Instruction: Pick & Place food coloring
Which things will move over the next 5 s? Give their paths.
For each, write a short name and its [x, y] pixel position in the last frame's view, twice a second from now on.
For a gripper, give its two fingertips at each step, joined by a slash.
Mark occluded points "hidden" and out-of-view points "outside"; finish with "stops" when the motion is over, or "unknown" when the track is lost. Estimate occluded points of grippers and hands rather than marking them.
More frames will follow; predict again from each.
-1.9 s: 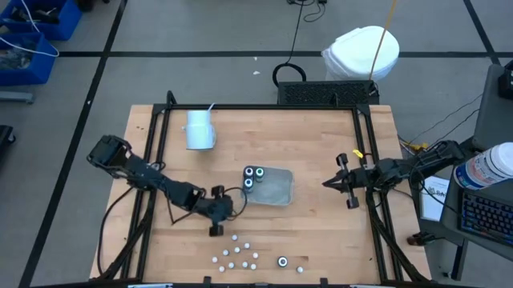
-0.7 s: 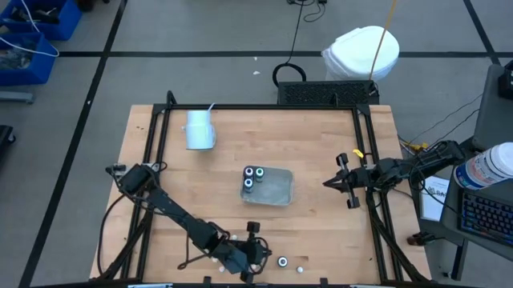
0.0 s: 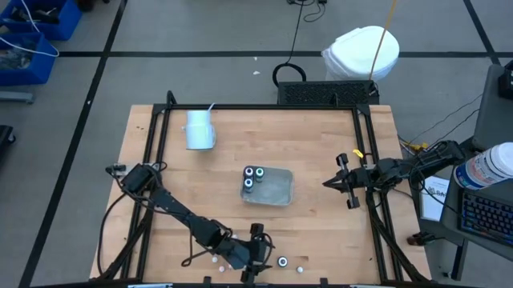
dark food coloring bottle: [282, 262] [282, 262] [282, 262] [282, 262] [283, 259] [278, 256] [269, 247] [265, 232] [264, 215] [263, 197] [265, 195]
robot's left gripper: [276, 249]/[273, 268] [284, 254]/[279, 274] [287, 251]/[282, 271] [289, 253]/[283, 273] [289, 253]/[285, 266] [286, 257]/[284, 264] [275, 244]/[273, 251] [268, 235]/[266, 242] [256, 228]/[254, 236] [265, 191]/[267, 198] [270, 190]/[275, 196]

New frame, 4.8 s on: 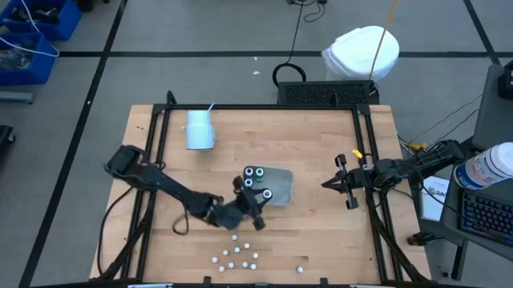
dark food coloring bottle: [266, 195] [264, 195] [263, 194] [262, 191] [260, 189] [260, 188] stops
robot's left gripper: [269, 189]/[272, 195] [268, 189]/[273, 194] [263, 188]/[268, 192] [263, 183]/[269, 187] [260, 182]/[265, 186] [260, 180]/[265, 184] [258, 180]/[264, 183] [257, 180]/[264, 186] [262, 180]/[273, 190] [267, 181]/[278, 190] [253, 199]/[254, 200]

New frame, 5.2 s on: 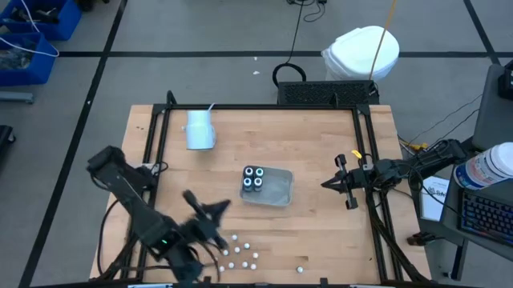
robot's left gripper: [232, 199]/[232, 199] [222, 179]/[222, 179] [234, 177]/[234, 177] [238, 181]/[238, 181] [240, 184]/[241, 184] [248, 190]/[248, 190] [249, 187]/[249, 187] [248, 184]/[248, 184] stops
robot's right gripper: [321, 185]/[321, 185] [318, 185]/[318, 185] [312, 183]/[312, 183] [309, 181]/[309, 181] [306, 180]/[306, 180] [305, 179]/[305, 179] [305, 178]/[305, 178] [301, 188]/[301, 188] [298, 183]/[298, 183] [295, 186]/[295, 186] [293, 188]/[293, 188]

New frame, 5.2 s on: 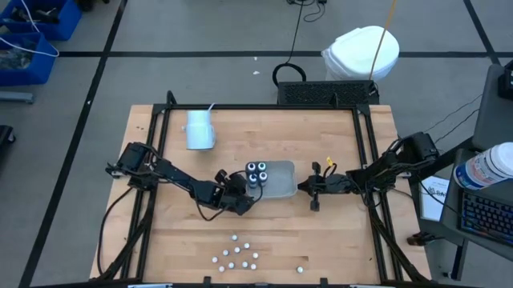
robot's left gripper: [247, 182]/[248, 183] [243, 182]/[244, 183] [236, 180]/[237, 182] [232, 181]/[233, 183] [237, 192]/[238, 194] [242, 201]/[242, 203] [233, 198]/[233, 199] [212, 185]/[212, 185] [202, 172]/[202, 172] [203, 179]/[203, 179] [205, 175]/[205, 176]
robot's right gripper: [293, 187]/[293, 187] [293, 187]/[293, 187] [296, 188]/[296, 188] [298, 196]/[298, 196] [303, 203]/[303, 203] [304, 208]/[304, 208] [310, 220]/[310, 220] stops

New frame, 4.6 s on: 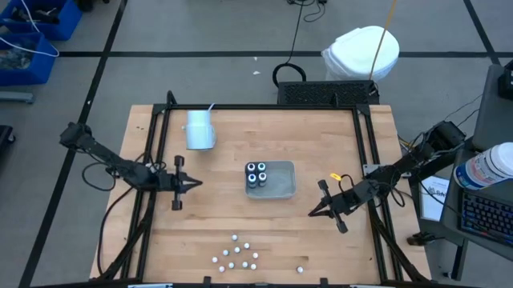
small white ball: [300, 270] [300, 270] [300, 270] [300, 270] [300, 270] [300, 270] [300, 269] [299, 269] [296, 253] [282, 199] [274, 175]
robot's left gripper: [203, 183]/[203, 183] [205, 172]/[205, 173] [204, 171]/[204, 172] [202, 168]/[203, 169] [203, 170]/[203, 171] stops
robot's right gripper: [308, 216]/[308, 216] [306, 222]/[306, 222] [304, 264]/[304, 263] [304, 281]/[298, 272] [305, 280]/[298, 270] [302, 277]/[296, 267] [300, 278]/[295, 269] [299, 274]/[295, 269] [295, 265]/[294, 262] [279, 189]/[280, 186] [272, 174]/[273, 172]

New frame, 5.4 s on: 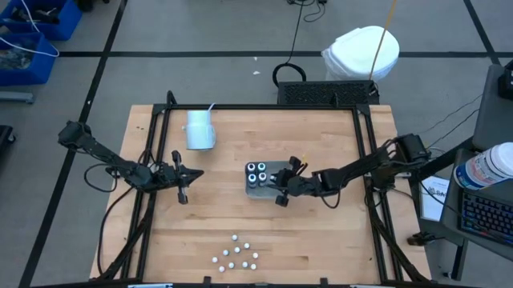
robot's left gripper: [205, 172]/[205, 173] [205, 172]/[205, 173] [205, 172]/[205, 173] [205, 172]/[205, 173] [205, 172]/[205, 173] [205, 172]/[205, 173] [211, 189]/[211, 189] [218, 240]/[218, 240] [212, 261]/[212, 271] [217, 256]/[217, 267] [217, 254]/[217, 265]
robot's right gripper: [270, 178]/[271, 176] [269, 178]/[270, 176] [269, 180]/[271, 175] [269, 177]/[271, 173] [296, 176]/[296, 175] [313, 171]/[313, 171] [315, 172]/[315, 172] stops

